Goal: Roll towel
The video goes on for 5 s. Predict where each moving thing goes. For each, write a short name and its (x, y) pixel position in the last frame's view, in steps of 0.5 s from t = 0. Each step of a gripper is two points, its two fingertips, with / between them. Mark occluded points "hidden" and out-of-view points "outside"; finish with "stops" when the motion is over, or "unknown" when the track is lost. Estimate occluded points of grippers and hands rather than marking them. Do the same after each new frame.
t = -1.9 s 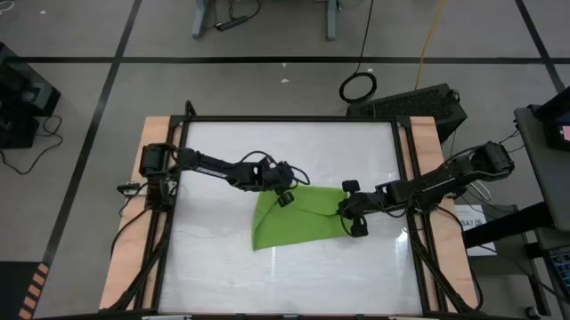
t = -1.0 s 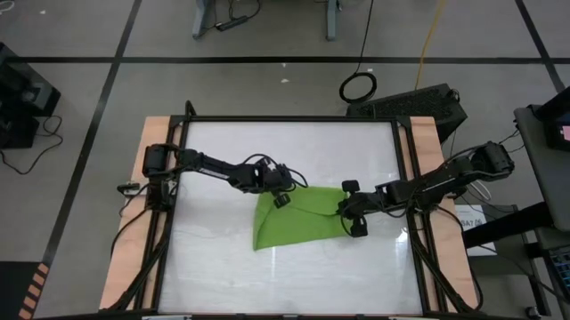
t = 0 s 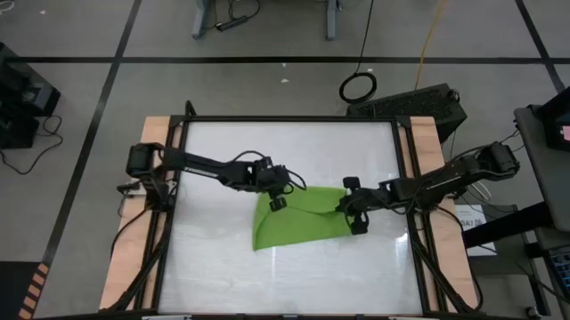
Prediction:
green towel: (300, 215) (300, 214) (301, 212) (300, 215) (303, 207) (303, 201) (301, 197) (300, 194) (300, 193) (302, 196) (304, 200)
robot's left gripper: (283, 181)/(285, 186) (283, 178)/(286, 183) (287, 179)/(287, 180) (274, 186)/(274, 186) (256, 179)/(256, 179) (256, 170)/(256, 170) (253, 176)/(253, 176) (253, 165)/(253, 166) (249, 163)/(249, 163) (254, 175)/(254, 175) (256, 191)/(256, 191)
robot's right gripper: (335, 209)/(335, 209) (335, 209)/(335, 209) (337, 209)/(337, 209) (341, 202)/(341, 202) (358, 180)/(358, 180) (363, 169)/(363, 169) (354, 180)/(354, 180) (355, 172)/(355, 172) (353, 170)/(353, 170) (355, 172)/(355, 172) (357, 186)/(357, 186)

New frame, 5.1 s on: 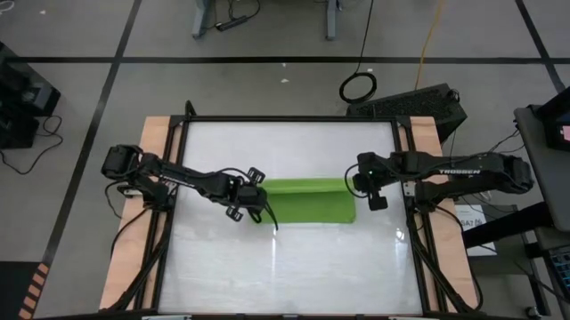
robot's left gripper: (256, 193)/(256, 193) (256, 197)/(256, 198) (257, 205)/(256, 206) (258, 212)/(258, 213) (257, 215)/(255, 216) (259, 213)/(256, 218) (258, 214)/(255, 219) (263, 207)/(261, 213) (262, 211)/(259, 216) (267, 201)/(264, 206) (265, 213)/(263, 219)
robot's right gripper: (357, 187)/(357, 187) (348, 194)/(348, 194) (351, 210)/(351, 210) (354, 215)/(354, 215) (355, 219)/(355, 217) (355, 220)/(353, 215) (353, 216)/(351, 211) (348, 211)/(347, 206) (346, 208)/(345, 203) (331, 216)/(332, 211) (327, 205)/(328, 200)

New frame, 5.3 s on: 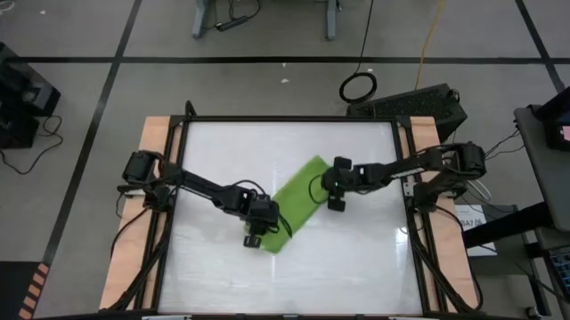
green towel: (297, 204) (297, 201) (297, 201) (298, 200) (298, 193) stops
robot's left gripper: (268, 226)/(267, 231) (283, 221)/(282, 227) (285, 206)/(284, 212) (282, 213)/(280, 219) (281, 226)/(280, 231) (290, 224)/(289, 229) (275, 225)/(272, 231) (261, 240)/(258, 245) (268, 232)/(265, 238) (278, 231)/(273, 240) (285, 232)/(280, 240)
robot's right gripper: (326, 187)/(327, 182) (322, 179)/(323, 174) (312, 204)/(313, 199) (312, 207)/(313, 202) (312, 194)/(313, 189) (316, 194)/(316, 189) (318, 222)/(317, 216) (318, 253)/(316, 245) (312, 253)/(309, 243) (313, 245)/(311, 237) (311, 240)/(310, 237)

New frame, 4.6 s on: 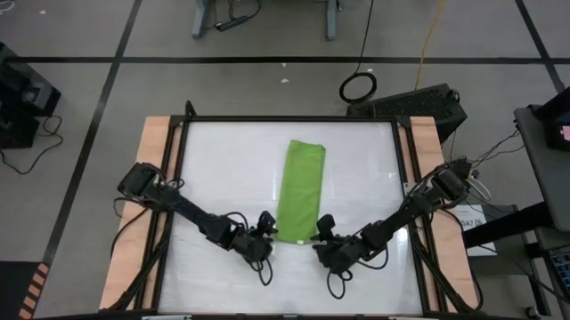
robot's left gripper: (279, 230)/(274, 239) (284, 233)/(280, 239) (281, 237)/(279, 241) (285, 243)/(285, 243) stops
robot's right gripper: (313, 244)/(311, 237) (310, 238)/(310, 238) (311, 237)/(311, 237) (320, 238)/(320, 238) (323, 235)/(323, 235) (325, 236)/(325, 235) (328, 257)/(325, 250) (321, 253)/(319, 250) (317, 241)/(315, 237) (316, 236)/(314, 233) (318, 240)/(318, 240)

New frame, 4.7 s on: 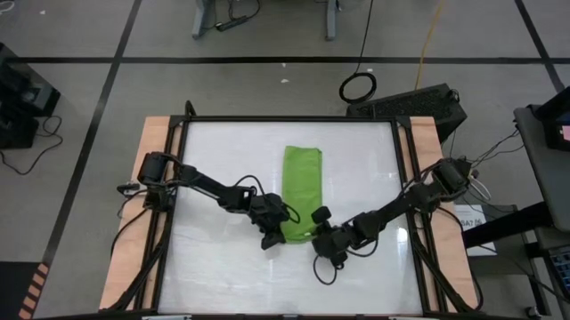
robot's left gripper: (284, 242)/(284, 244) (286, 237)/(284, 243) (284, 253)/(280, 258) (290, 247)/(286, 251) (287, 240)/(283, 245) stops
robot's right gripper: (317, 238)/(316, 234) (317, 241)/(317, 241) (316, 249)/(316, 249) (311, 249)/(311, 249) (311, 250)/(311, 250) (311, 250)/(311, 250) (311, 250)/(311, 250) (311, 250)/(311, 250) (311, 250)/(311, 250) (312, 247)/(311, 244) (319, 253)/(314, 238)

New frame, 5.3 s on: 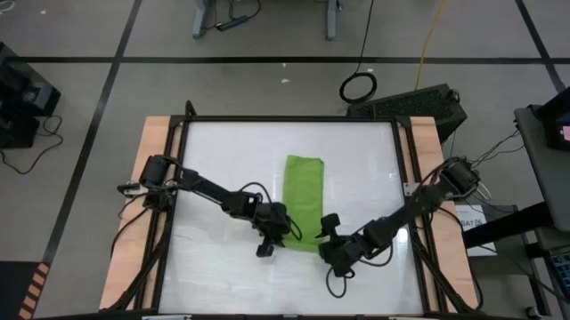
robot's right gripper: (319, 253)/(316, 238) (318, 249)/(316, 240) (316, 245)/(316, 245) (317, 251)/(317, 251) (316, 254)/(316, 254) (315, 254)/(315, 254) (315, 254)/(315, 254) (317, 255)/(317, 255) (323, 253)/(320, 244) (320, 259)/(317, 247) (318, 260)/(315, 249)

